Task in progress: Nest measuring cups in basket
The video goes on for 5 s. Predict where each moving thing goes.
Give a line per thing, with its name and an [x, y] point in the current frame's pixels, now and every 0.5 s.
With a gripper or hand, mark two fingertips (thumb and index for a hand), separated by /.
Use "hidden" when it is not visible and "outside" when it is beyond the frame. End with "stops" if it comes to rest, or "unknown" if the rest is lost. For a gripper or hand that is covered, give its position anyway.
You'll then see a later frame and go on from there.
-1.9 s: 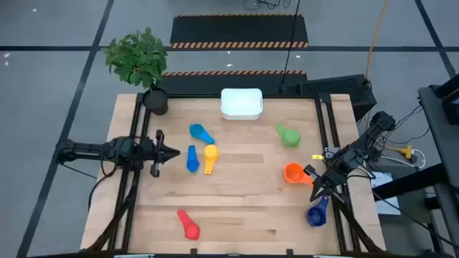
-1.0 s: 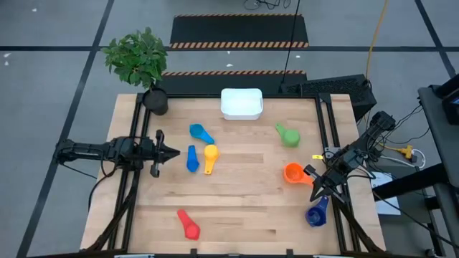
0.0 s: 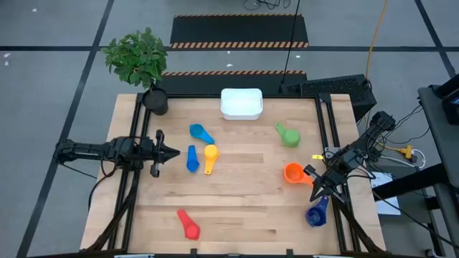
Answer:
robot's right gripper: [310, 203]/[310, 203] [310, 203]/[310, 203] [309, 203]/[309, 203] [308, 201]/[308, 201] [303, 192]/[303, 192] [298, 189]/[298, 189] [287, 183]/[287, 183] [287, 181]/[288, 176] [308, 192]/[310, 188] [310, 194]/[314, 185] [309, 188]/[315, 174]

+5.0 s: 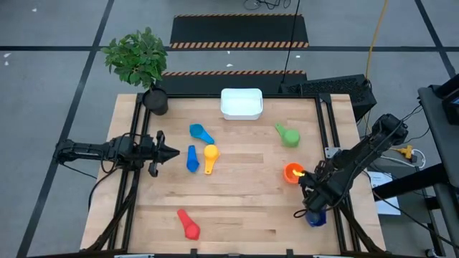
orange measuring cup: [297, 174] [297, 174] [297, 174] [297, 174] [292, 177] [278, 184] [275, 189] [271, 188] [268, 185] [258, 181] [249, 172]
robot's left gripper: [180, 153]/[180, 154] [180, 153]/[180, 154] [180, 153]/[180, 154] [180, 152]/[180, 154] [180, 152]/[180, 154] [181, 150]/[181, 152] [180, 143]/[180, 145] [184, 141]/[184, 142] [193, 141]/[193, 143] [202, 144]/[202, 146] [202, 144]/[202, 146]
robot's right gripper: [309, 188]/[315, 174] [306, 186]/[312, 173] [308, 184]/[312, 174] [310, 183]/[312, 178] [305, 186]/[307, 181] [291, 190]/[292, 185] [283, 188]/[283, 183] [275, 177]/[275, 175] [279, 176]/[279, 175] [267, 168]/[267, 168] [257, 166]/[257, 166]

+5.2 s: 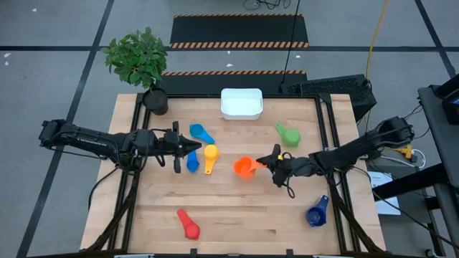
orange measuring cup: [247, 168] [242, 165] [242, 167] [244, 175] [247, 183] stops
robot's left gripper: [202, 145]/[202, 146] [202, 145]/[202, 146] [202, 145]/[202, 146] [202, 145]/[202, 146] [202, 149]/[202, 151] [202, 142]/[202, 144] [203, 137]/[203, 139] stops
robot's right gripper: [256, 159]/[256, 159] [250, 160]/[250, 160] [252, 164]/[252, 162] [261, 172]/[259, 166] [272, 166]/[271, 157] [268, 134]/[273, 124] [265, 121]/[269, 113] [271, 115]/[275, 107] [273, 112]/[280, 104] [276, 120]/[283, 111] [274, 116]/[282, 108]

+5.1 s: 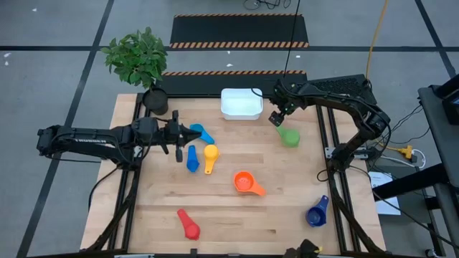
green measuring cup: [288, 135] [288, 135] [288, 135] [288, 135] [288, 135] [288, 135] [288, 135] [288, 133] [281, 130] [275, 127] [268, 124]
robot's left gripper: [202, 134]/[202, 135] [202, 133]/[202, 135] [202, 134]/[202, 135] [203, 134]/[203, 136] [203, 129]/[204, 131] [204, 127]/[204, 129] [204, 127]/[204, 129] [204, 126]/[204, 128] [204, 124]/[204, 126] [202, 115]/[203, 119] [206, 112]/[208, 126]
robot's right gripper: [274, 117]/[281, 109] [273, 119]/[281, 111] [276, 119]/[283, 111] [277, 124]/[285, 116] [274, 126]/[284, 116] [275, 129]/[284, 120] [276, 128]/[281, 123] [276, 126]/[280, 123] [274, 124]/[277, 121] [268, 120]/[271, 117] [254, 113]/[256, 109]

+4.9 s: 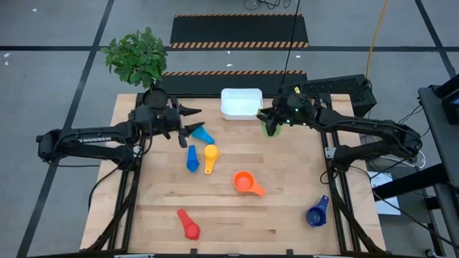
green measuring cup: [270, 125] [264, 121] [264, 119] [265, 119] [265, 119] [265, 119] [263, 120] [260, 123] [251, 127] [243, 133] [242, 140]
hand on the left: outside outside outside outside [32, 34]/[30, 40] [18, 75]/[16, 80] [77, 129]/[77, 135] [50, 166]/[50, 171] [55, 164]/[55, 171] [59, 163]/[60, 171] [60, 166]/[62, 171]
hand on the right: outside outside outside outside [92, 37]/[98, 41] [73, 67]/[78, 73] [87, 48]/[95, 53] outside outside outside outside
robot's left gripper: [203, 111]/[205, 123] [216, 117]/[218, 133] [221, 118]/[223, 134] [244, 131]/[244, 147] [259, 130]/[260, 146] [259, 126]/[260, 140] [259, 133]/[259, 133] [254, 134]/[254, 134] [236, 134]/[236, 135] [235, 141]/[235, 141] [234, 148]/[234, 149]
robot's right gripper: [256, 114]/[259, 111] [252, 110]/[254, 106] [257, 106]/[258, 101] [262, 108]/[263, 103] [263, 109]/[264, 104] [263, 109]/[264, 103] [260, 110]/[261, 105] [257, 113]/[258, 107] [259, 117]/[264, 106] [264, 126]/[270, 115] [261, 128]/[265, 120]

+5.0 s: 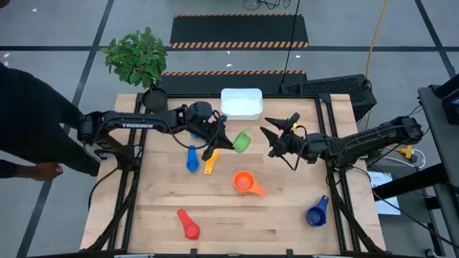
green measuring cup: [242, 140] [243, 143] [242, 147] [239, 147] [236, 148] [235, 149] [238, 155] [244, 164] [248, 173] stops
hand on the left: [60, 166]/[62, 171] [57, 166]/[58, 171] [60, 168]/[61, 173] [57, 165]/[58, 170] [60, 158]/[61, 163] [74, 125]/[74, 132] outside outside outside outside outside
hand on the right: outside outside outside [58, 98]/[62, 101] [58, 91]/[62, 95] [54, 66]/[63, 70] outside outside outside outside outside
robot's left gripper: [234, 148]/[234, 149] [234, 150]/[234, 151] [232, 154]/[231, 155] [229, 152]/[229, 153] [225, 155]/[224, 155] [225, 154]/[224, 155] [228, 139]/[225, 151] [223, 123]/[224, 135] [226, 136]/[227, 145] [228, 156]/[227, 165] [222, 155]/[222, 164]
robot's right gripper: [261, 128]/[265, 120] [255, 134]/[258, 125] [253, 135]/[254, 129] [252, 136]/[253, 131] [241, 140]/[241, 133] [242, 139]/[242, 139] [247, 142]/[247, 142] [257, 152]/[257, 152] [261, 169]/[261, 169] [257, 177]/[257, 177] [258, 178]/[258, 178]

